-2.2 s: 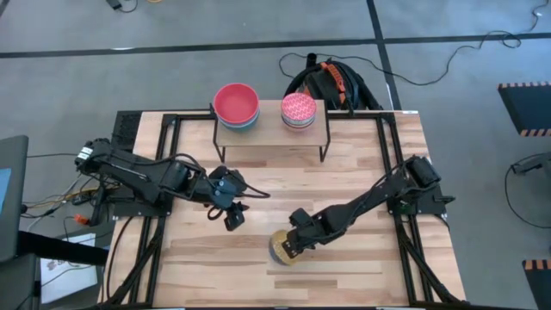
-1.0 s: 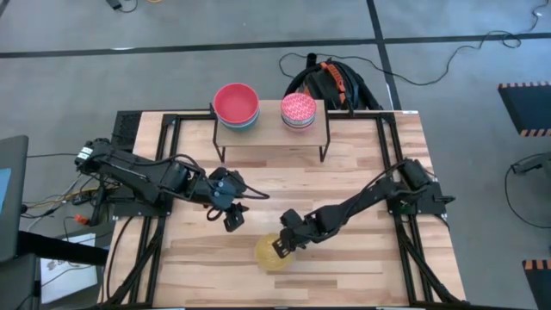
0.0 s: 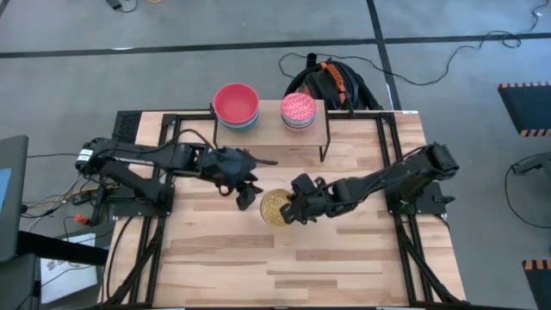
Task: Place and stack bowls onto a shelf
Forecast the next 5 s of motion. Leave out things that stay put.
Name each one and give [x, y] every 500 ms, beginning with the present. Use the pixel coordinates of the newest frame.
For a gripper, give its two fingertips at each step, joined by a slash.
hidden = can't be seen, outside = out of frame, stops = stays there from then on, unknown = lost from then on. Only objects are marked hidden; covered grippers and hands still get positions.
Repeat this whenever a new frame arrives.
yellow patterned bowl: [276, 208] [275, 202] [274, 196] [276, 202] [280, 225] [280, 231] [280, 232] [282, 232] [282, 232] [276, 232] [280, 202]
robot's left gripper: [259, 181]/[263, 191] [262, 182]/[265, 190] [263, 176]/[263, 176] [264, 185]/[265, 188] [262, 202]/[264, 210] [265, 202]/[267, 210] [273, 205]/[275, 213] [273, 209]/[276, 216] [277, 212]/[279, 218] [276, 217]/[276, 218] [283, 195]/[283, 195]
robot's right gripper: [288, 197]/[289, 197] [285, 184]/[286, 183] [287, 178]/[288, 176] [287, 191]/[289, 190] [294, 215]/[295, 214] [292, 222]/[296, 219] [295, 224]/[304, 217] [306, 229]/[312, 222] [303, 220]/[308, 213] [306, 216]/[311, 209] [324, 175]/[329, 170]

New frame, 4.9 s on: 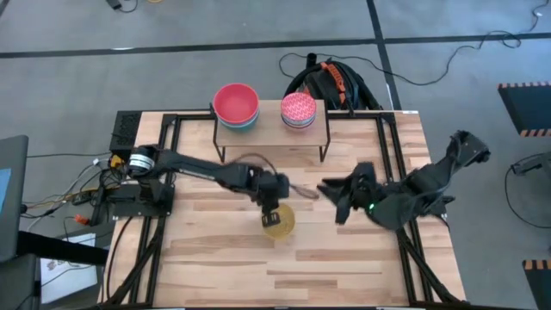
yellow patterned bowl: [278, 220] [288, 127] [291, 100] [293, 94] [294, 100] [295, 106] stops
robot's left gripper: [278, 206]/[278, 206] [285, 113]/[285, 113] [285, 79]/[285, 79] [293, 78]/[293, 79] [293, 84]/[293, 85] [293, 88]/[295, 92] [295, 79]/[297, 83] [279, 84]/[281, 88] [279, 88]/[281, 93] [282, 90]/[283, 95] [284, 96]/[285, 100]
robot's right gripper: [319, 186]/[324, 180] [332, 152]/[337, 148] [328, 136]/[334, 134] [326, 127]/[332, 126] [326, 125]/[332, 125] [326, 119]/[332, 119] [313, 104]/[320, 103] [301, 98]/[306, 95] [308, 96]/[314, 94] [309, 92]/[315, 90] [306, 96]/[312, 93]

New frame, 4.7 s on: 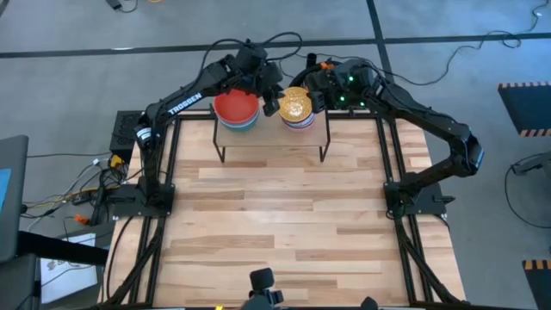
robot's left gripper: [283, 91]/[285, 95] [284, 96]/[285, 101] [290, 96]/[291, 101] [289, 98]/[290, 103] [285, 94]/[286, 99] [279, 102]/[281, 107] [281, 102]/[283, 107] [281, 104]/[282, 109] [284, 98]/[285, 102] [275, 115]/[276, 116] [244, 156]/[244, 156]
robot's right gripper: [308, 94]/[313, 91] [305, 98]/[311, 95] [306, 104]/[311, 100] [315, 104]/[322, 101] [317, 107]/[323, 105] [314, 105]/[321, 102] [314, 109]/[321, 106] [315, 110]/[322, 108] [318, 104]/[324, 102] [308, 135]/[310, 133] [299, 164]/[299, 164]

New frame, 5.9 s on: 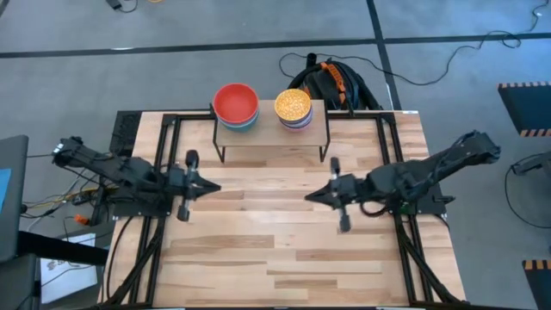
robot's left gripper: [222, 189]/[222, 189] [223, 189]/[223, 189] [222, 176]/[222, 176] [218, 171]/[218, 171] [207, 171]/[207, 171] [209, 174]/[209, 174] [213, 176]/[213, 176] [217, 182]/[217, 182] stops
robot's right gripper: [305, 199]/[305, 199] [324, 187]/[324, 187] [335, 187]/[335, 187] [335, 189]/[335, 189] [345, 177]/[345, 177] [347, 180]/[347, 180] [348, 184]/[348, 184] [349, 192]/[349, 192] stops

